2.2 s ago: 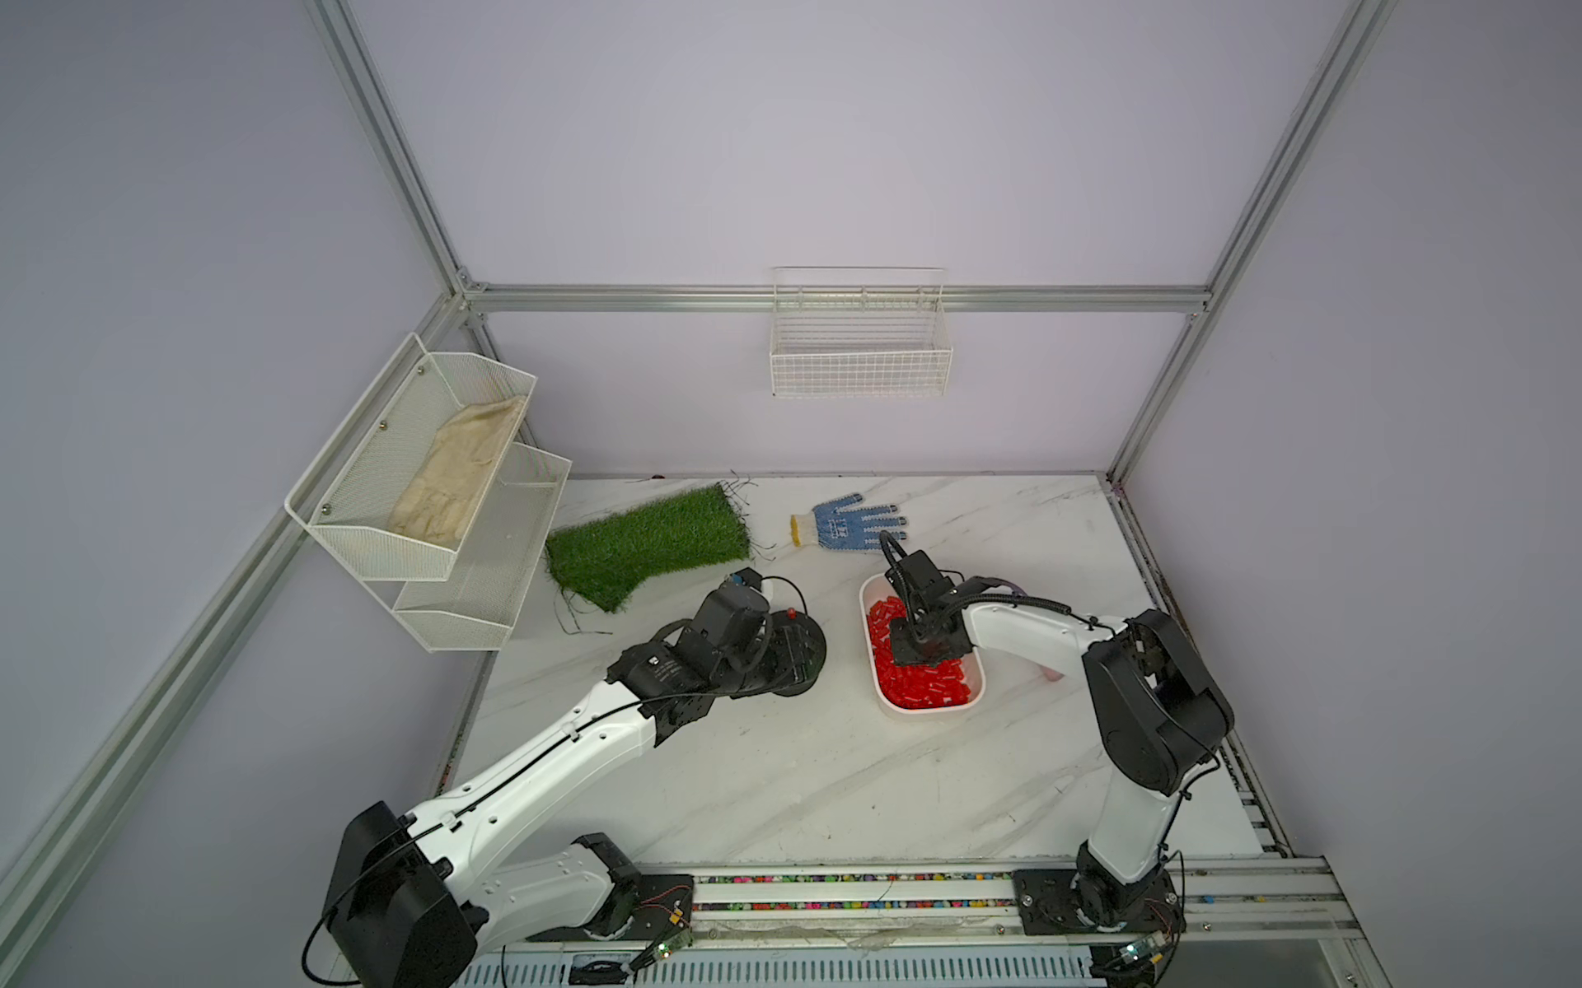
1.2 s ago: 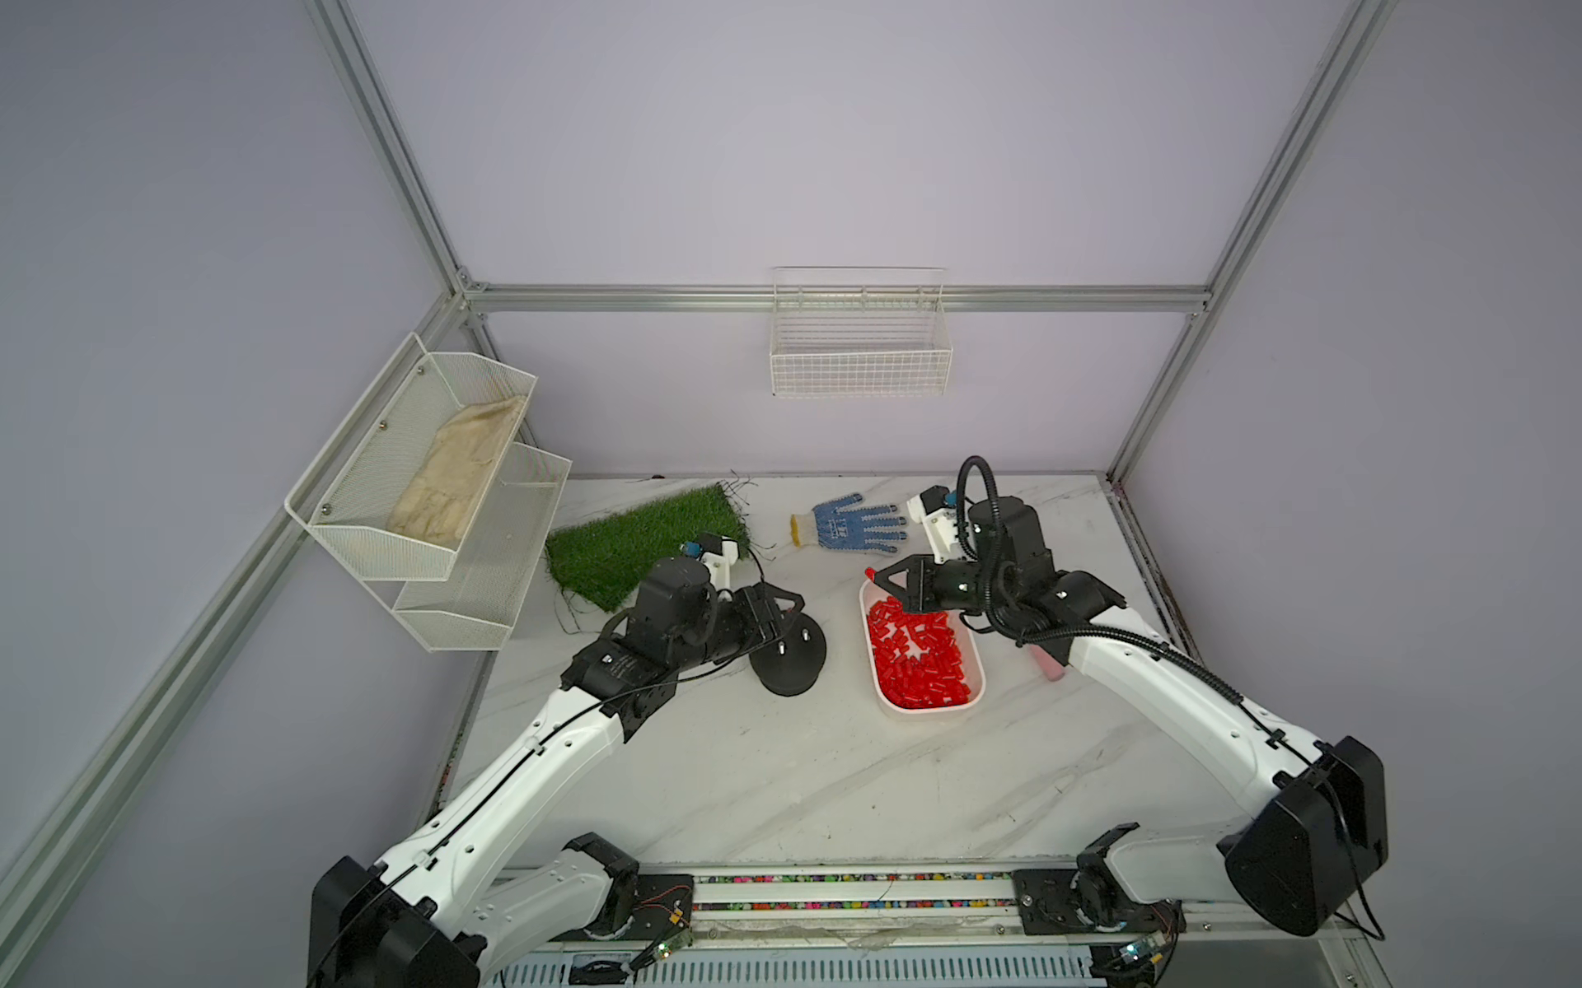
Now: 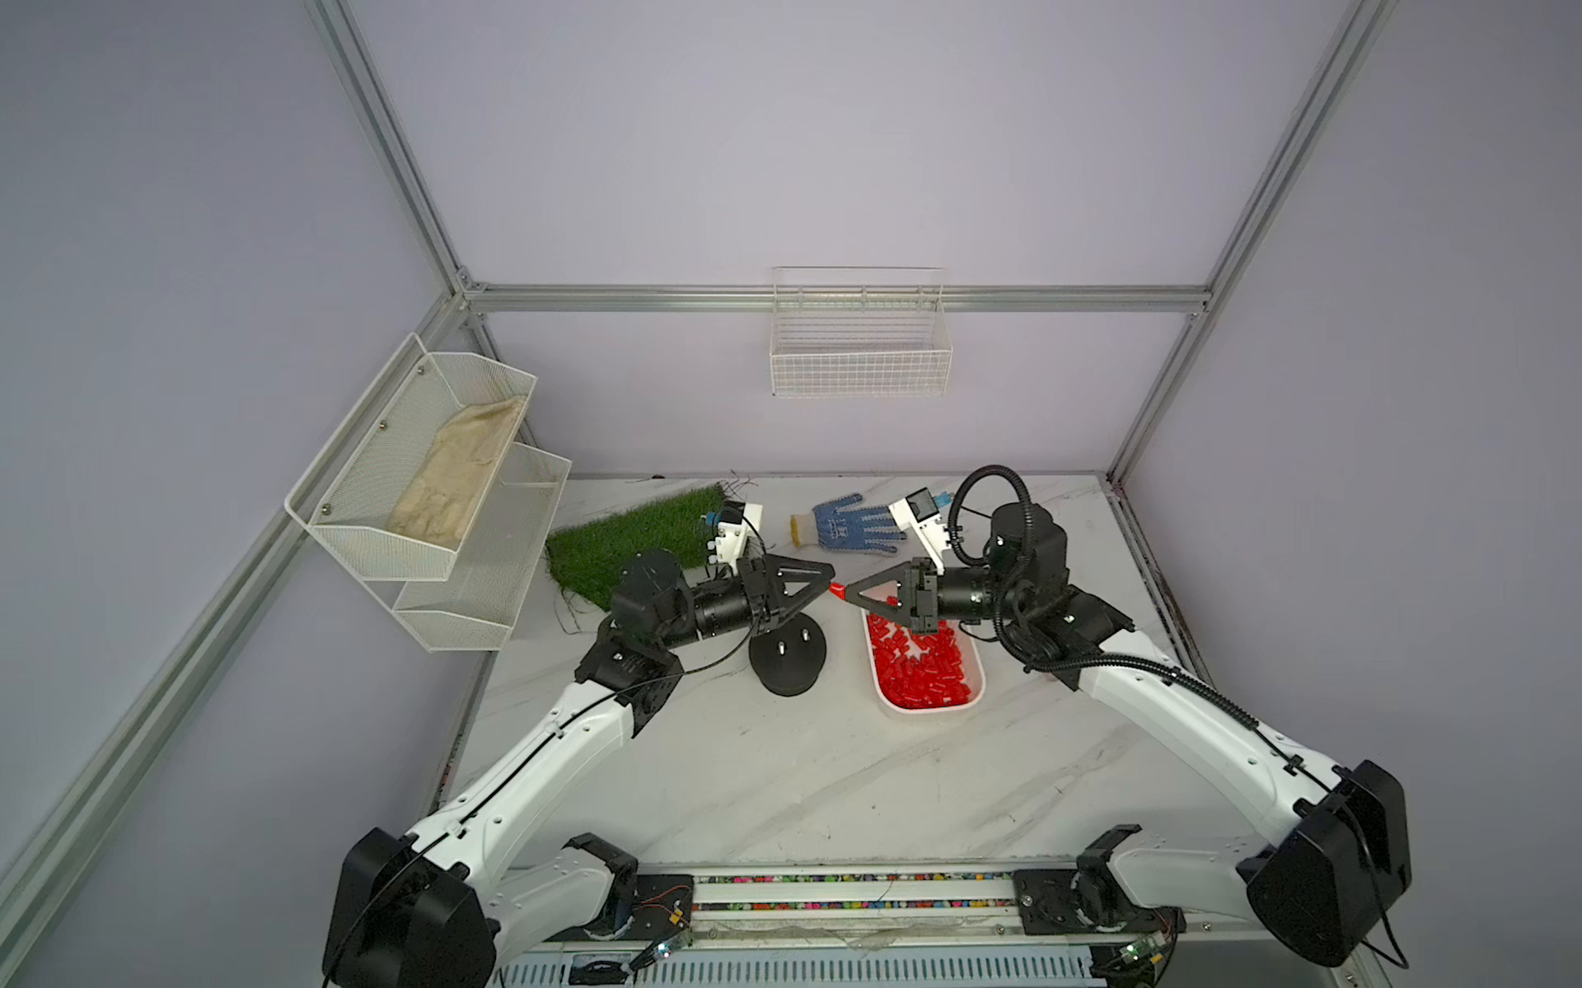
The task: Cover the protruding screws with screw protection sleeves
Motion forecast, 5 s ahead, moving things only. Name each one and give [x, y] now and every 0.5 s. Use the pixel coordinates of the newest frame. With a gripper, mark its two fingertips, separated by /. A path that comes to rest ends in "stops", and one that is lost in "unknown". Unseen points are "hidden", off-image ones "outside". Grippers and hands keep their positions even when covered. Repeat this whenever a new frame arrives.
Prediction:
red screw sleeve: [838, 590] [838, 590] [839, 593] [830, 605] [800, 619] [764, 631] [747, 624] [747, 620] hidden hidden hidden
robot's left gripper: [829, 581]/[833, 572] [831, 583]/[833, 578] [834, 584]/[835, 582] [826, 598]/[826, 597] [802, 614]/[804, 613] [759, 625]/[761, 624] [742, 613]/[745, 612] [742, 600]/[744, 599] [758, 598]/[761, 598] stops
robot's right gripper: [847, 594]/[848, 593] [847, 593]/[847, 592] [847, 592]/[847, 592] [851, 588]/[855, 584] [854, 589]/[864, 580] [845, 610]/[858, 598] [819, 636]/[833, 623] [821, 633]/[836, 619] [818, 643]/[834, 629] stops

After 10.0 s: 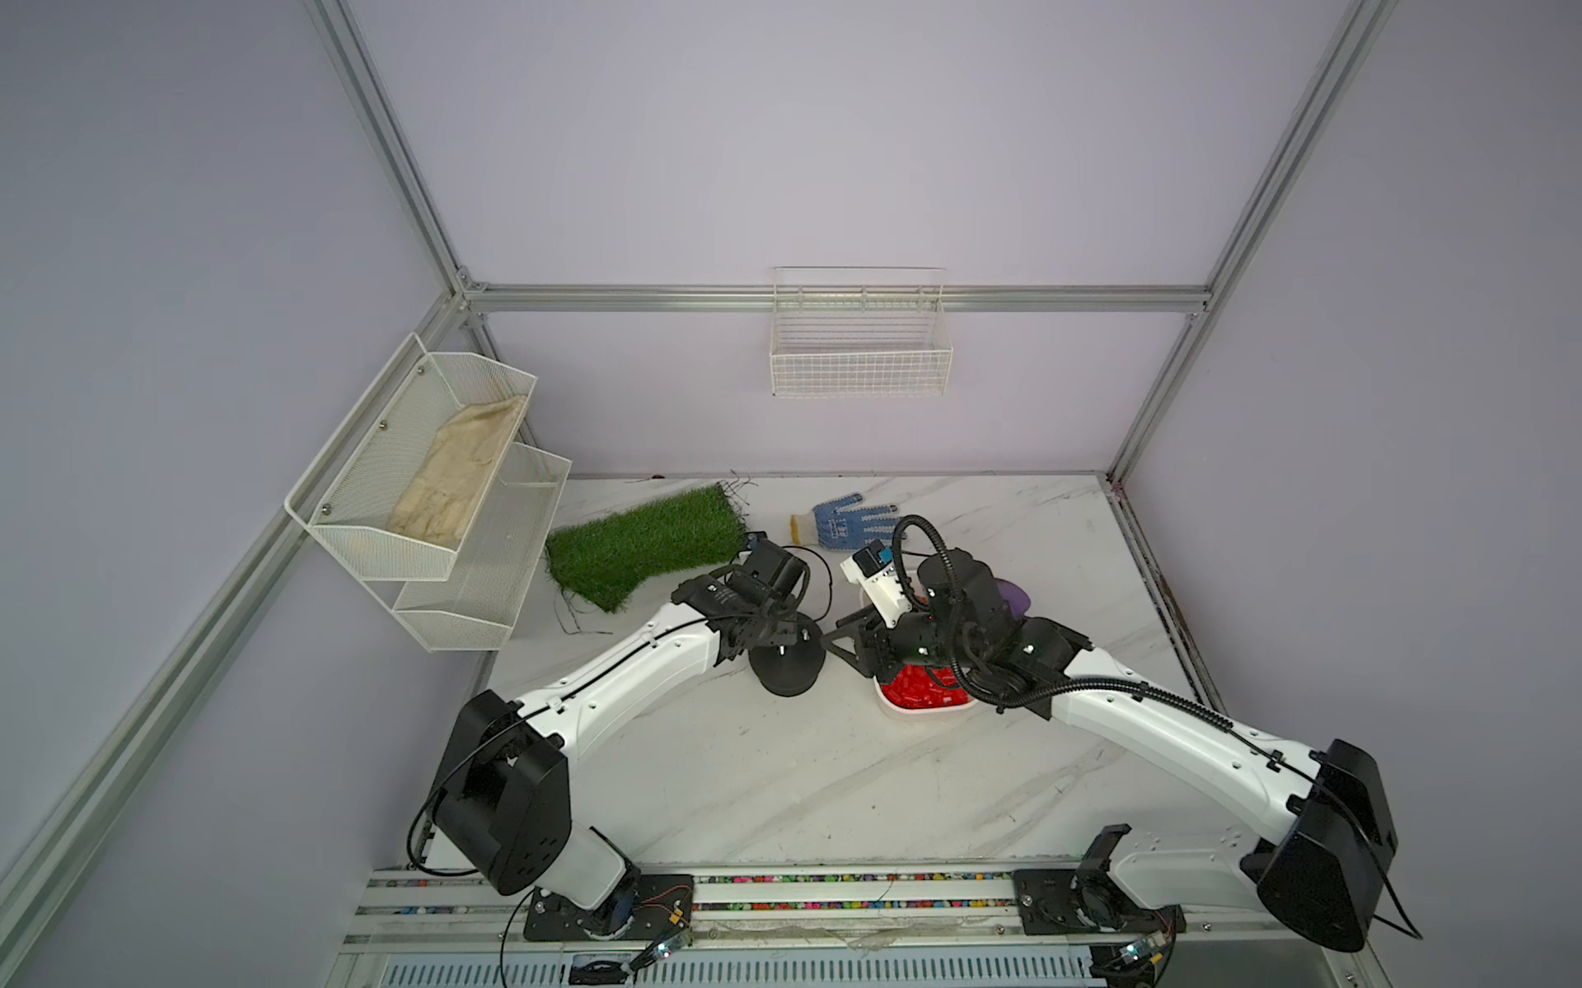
robot's left gripper: [767, 620]/[769, 620] [764, 613]/[773, 613] [760, 595]/[792, 595] [817, 644]/[847, 645] stops
robot's right gripper: [821, 642]/[836, 629] [826, 635]/[842, 622] [868, 595]/[885, 589] [908, 617]/[925, 618] [901, 631]/[918, 632] stops

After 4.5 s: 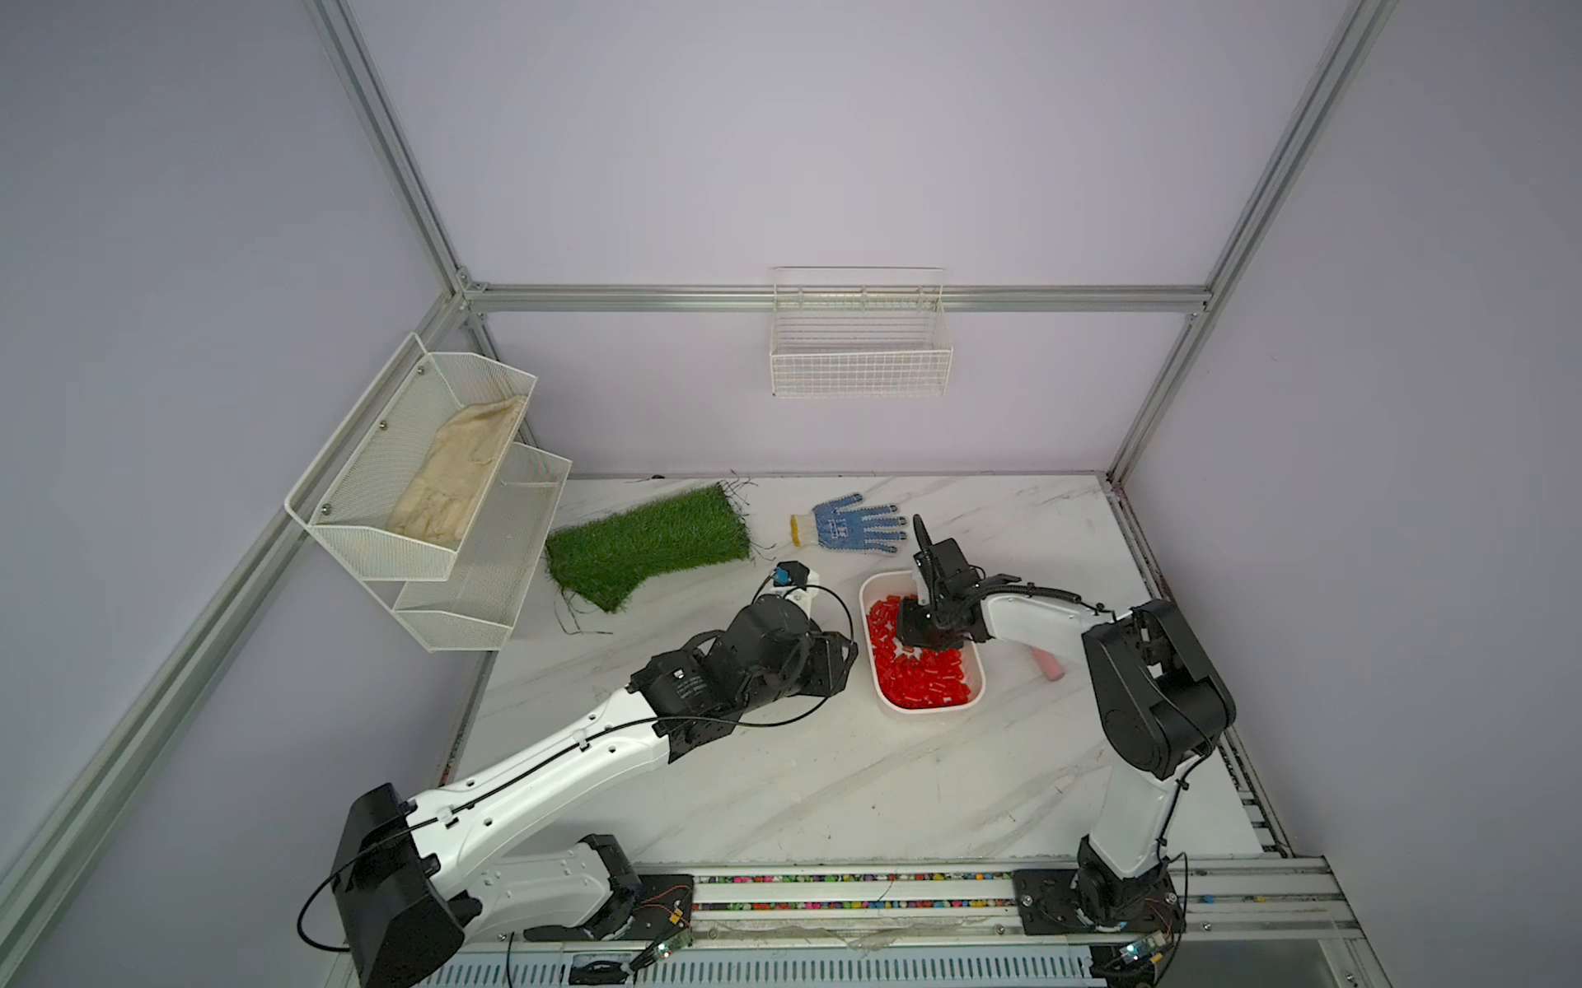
robot's left gripper: [828, 649]/[857, 650] [828, 649]/[857, 650] [828, 647]/[858, 648] [829, 620]/[850, 616] [878, 583]/[888, 580] [895, 581]/[905, 581] [900, 586]/[909, 586] [899, 581]/[907, 582] [904, 574]/[907, 575] [904, 575]/[904, 575] [892, 585]/[893, 585]
robot's right gripper: [899, 632]/[914, 634] [902, 630]/[910, 632] [905, 625]/[910, 626] [910, 568]/[915, 569] [911, 553]/[913, 554] [907, 552]/[908, 554] [905, 553]/[906, 555] [904, 557]/[905, 558] [903, 557]/[903, 558] [903, 557]/[903, 558] [910, 542]/[914, 544]

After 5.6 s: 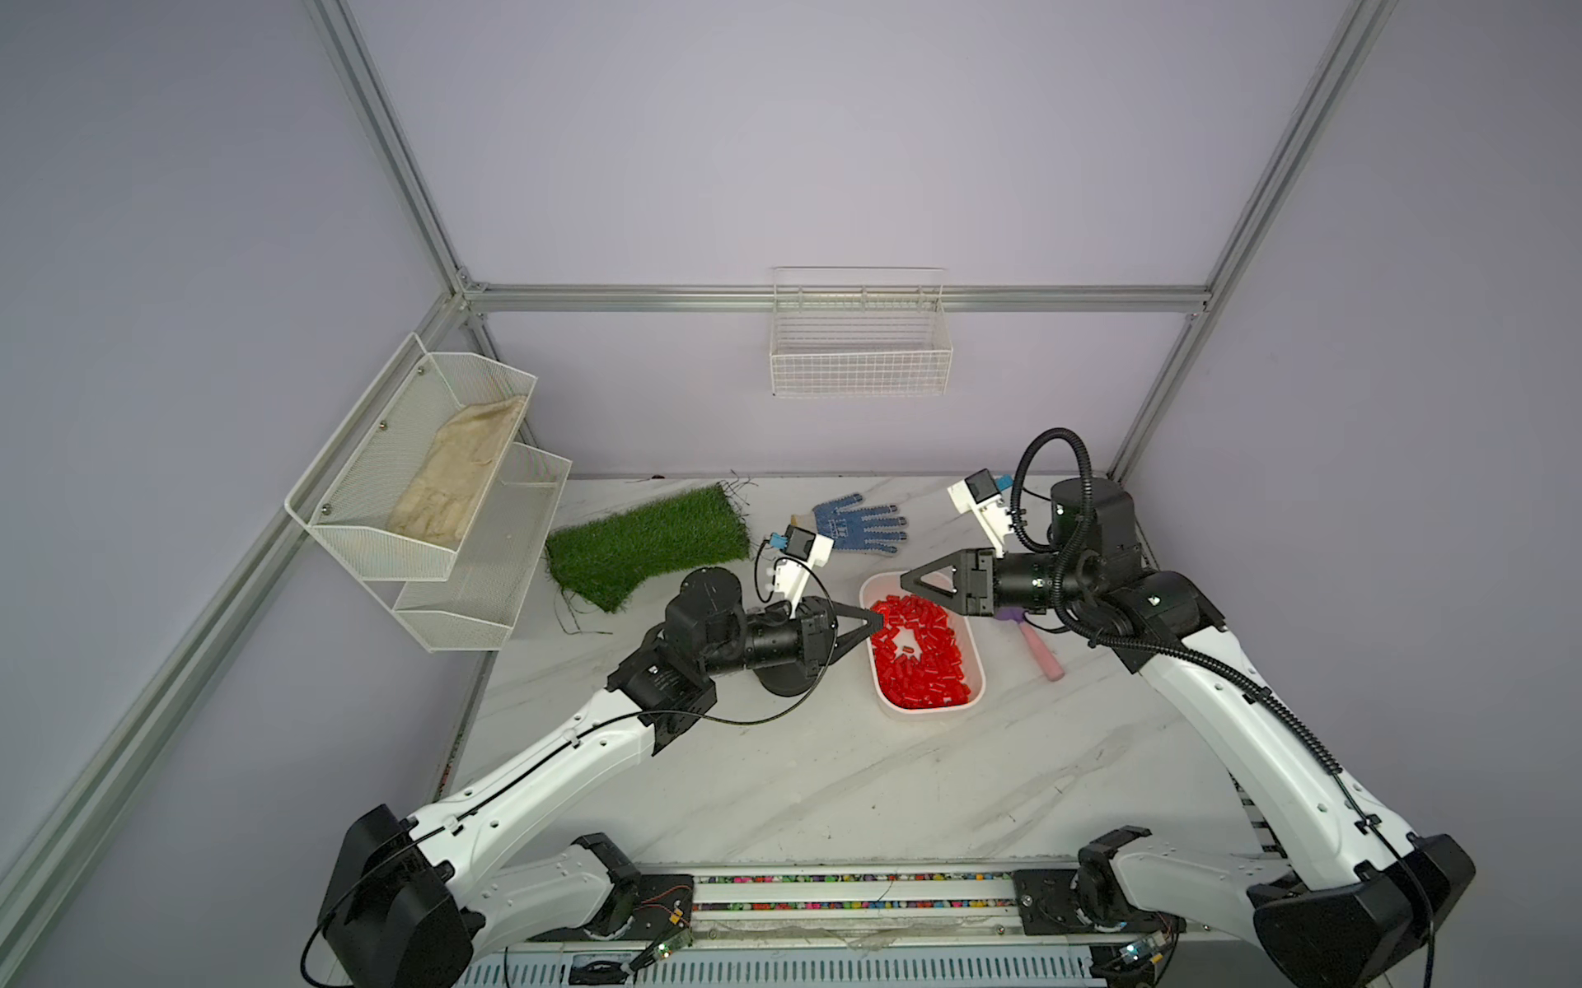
red screw sleeve: [882, 620] [889, 623] [892, 624] [889, 617] [887, 603] [878, 596] [847, 626] [827, 640] [821, 635] stops
robot's left gripper: [881, 621]/[882, 621] [888, 625]/[888, 625] [889, 627]/[889, 628] [888, 626]/[891, 629] [845, 606]/[853, 615] [806, 612]/[821, 616] [749, 656]/[772, 650] [724, 669]/[749, 658] stops
robot's right gripper: [903, 580]/[909, 578] [902, 600]/[905, 597] [892, 615]/[893, 612] [890, 614]/[891, 613] [890, 596]/[892, 594] [886, 583]/[889, 582] [838, 621]/[843, 618] [825, 630]/[831, 627] [816, 621]/[821, 618] stops

